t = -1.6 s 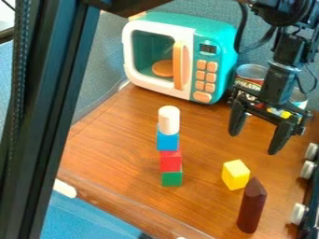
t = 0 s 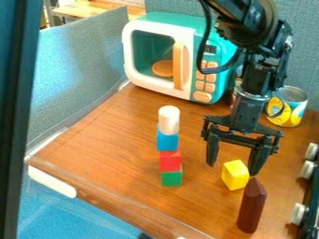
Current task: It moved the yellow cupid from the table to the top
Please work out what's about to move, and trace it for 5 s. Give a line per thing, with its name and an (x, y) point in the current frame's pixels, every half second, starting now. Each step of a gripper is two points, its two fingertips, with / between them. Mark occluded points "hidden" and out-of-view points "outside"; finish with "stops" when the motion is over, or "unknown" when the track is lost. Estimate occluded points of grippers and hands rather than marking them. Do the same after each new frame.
yellow cube: (236, 175) (236, 175) (236, 175) (233, 174) (234, 173) (245, 142) (256, 112) (226, 105) (196, 100) (164, 95) (154, 97)
black robot gripper: (210, 166)/(252, 175) (208, 177)/(250, 179) (216, 183)/(256, 177) (215, 186)/(252, 179) (224, 179)/(249, 176) (231, 145)/(261, 146) (237, 111)/(273, 117) (208, 106)/(242, 111) (179, 101)/(211, 105) (146, 96)/(179, 100) (136, 99)/(166, 102)

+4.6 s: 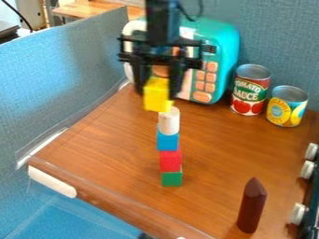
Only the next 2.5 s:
yellow cube: (158, 94) (155, 96) (167, 91) (170, 90) (170, 96) (170, 102)
black robot gripper: (140, 95)/(172, 99) (137, 98)/(167, 101) (151, 93)/(181, 95) (154, 90)/(183, 94) (154, 96)/(183, 100) (155, 102)/(183, 107)

